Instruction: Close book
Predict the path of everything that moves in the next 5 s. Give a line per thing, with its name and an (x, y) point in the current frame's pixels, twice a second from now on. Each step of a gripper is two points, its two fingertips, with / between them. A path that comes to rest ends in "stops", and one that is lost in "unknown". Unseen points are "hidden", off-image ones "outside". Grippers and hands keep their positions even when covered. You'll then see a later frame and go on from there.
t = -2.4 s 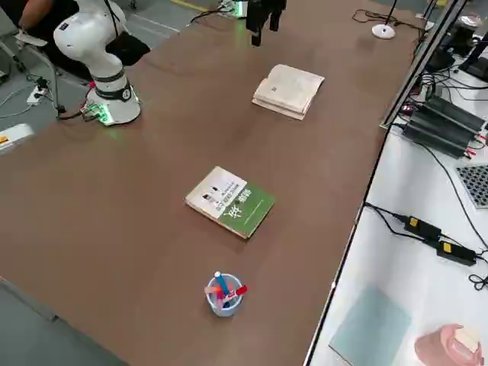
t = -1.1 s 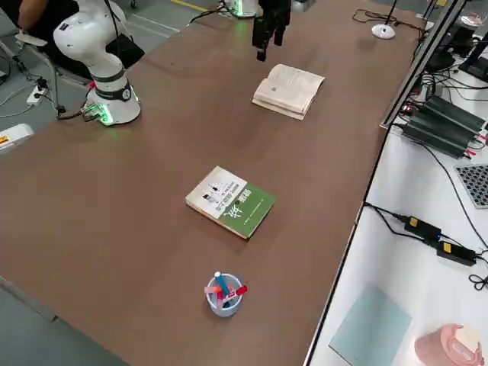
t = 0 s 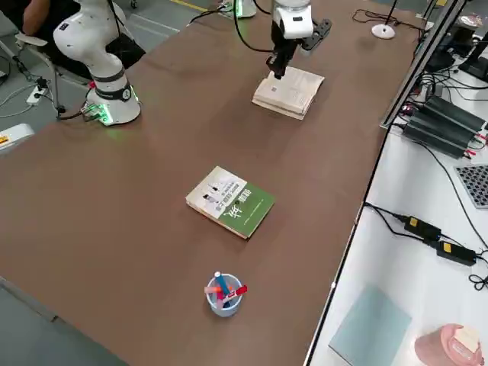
robot's left gripper: outside outside (348, 5)/(361, 3) (343, 20)/(356, 17) (338, 27)/(351, 25) (335, 34)/(348, 32) (331, 43)/(345, 42) (327, 50)/(341, 49) (327, 52)/(341, 51) stops
robot's right gripper: (278, 78)/(281, 74) (285, 78)/(286, 78) (287, 78)/(287, 78) (285, 82)/(285, 82) (287, 87)/(287, 87) (291, 88)/(291, 88) (291, 90)/(291, 90) (289, 94)/(289, 94) (288, 98)/(288, 98) stops

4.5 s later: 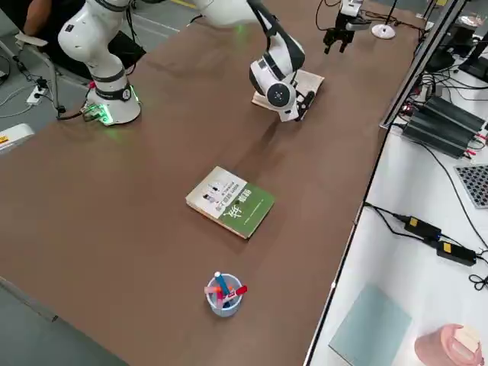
robot's left gripper: (327, 53)/(340, 52) (326, 54)/(340, 53) (326, 57)/(339, 56) (325, 58)/(339, 57) (325, 59)/(338, 58) (324, 61)/(337, 60) (322, 63)/(336, 62) (322, 66)/(336, 65) (323, 66)/(337, 66) (325, 65)/(341, 65) (325, 63)/(341, 65)
robot's right gripper: (289, 97)/(289, 96) (288, 99)/(288, 98) (288, 100)/(288, 100) (288, 98)/(288, 98) (287, 101)/(287, 101) (286, 104)/(286, 103) stops

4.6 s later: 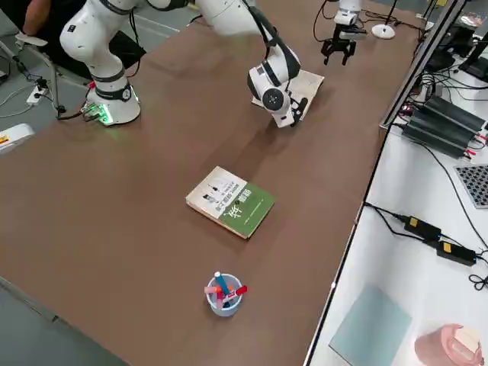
robot's left gripper: (326, 64)/(342, 64) (324, 63)/(340, 65) (323, 65)/(339, 69) (324, 67)/(339, 71) (324, 68)/(337, 74) (321, 71)/(334, 77) (318, 75)/(330, 82) (317, 76)/(329, 83) (315, 79)/(326, 86) stops

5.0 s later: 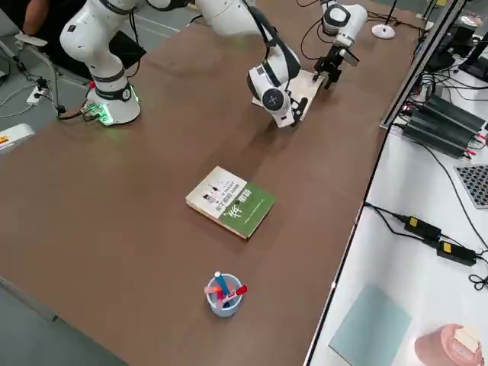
robot's left gripper: (315, 80)/(325, 87) (314, 79)/(323, 87) (314, 78)/(322, 86) (314, 76)/(321, 85) (312, 74)/(318, 83) (312, 73)/(317, 82) (314, 72)/(318, 81) (315, 71)/(318, 79) (316, 68)/(319, 77) (317, 66)/(319, 75) (319, 62)/(320, 71)

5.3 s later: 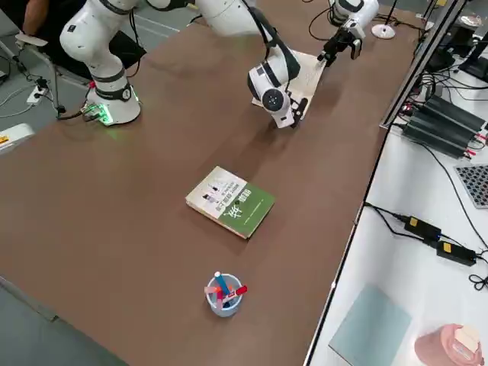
white paperback book: (290, 82) (290, 81) (290, 81) (290, 82) (289, 82) (289, 83) (287, 90) (284, 96) (283, 100) stops
robot's left gripper: (319, 60)/(319, 70) (319, 57)/(318, 67) (318, 56)/(317, 66) (316, 56)/(315, 66) (312, 59)/(311, 68) (311, 60)/(310, 69) (311, 60)/(310, 69) (314, 57)/(313, 66) (317, 53)/(321, 58) (333, 43)/(342, 43) (344, 27)/(357, 23)
robot's right gripper: (285, 108)/(285, 107) (285, 108)/(285, 107) (285, 108)/(285, 107) (285, 108)/(285, 107) (285, 108)/(285, 107) (285, 108)/(285, 108) (285, 109)/(285, 109) (284, 110)/(284, 110) (284, 110)/(284, 110) (281, 113)/(281, 113) (278, 118)/(279, 113)

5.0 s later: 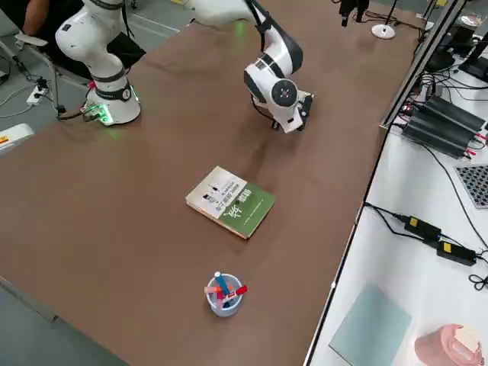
robot's left gripper: (344, 27)/(357, 23) (360, 13)/(371, 7) outside outside outside outside outside outside outside stops
robot's right gripper: (278, 118)/(279, 113) (282, 131)/(284, 115) (289, 138)/(291, 117) (285, 140)/(289, 120) (284, 125)/(294, 108) (271, 109)/(283, 93) (256, 70)/(270, 54) (255, 27)/(270, 13) (257, 17)/(271, 4) (255, 23)/(269, 10) (254, 27)/(269, 14)

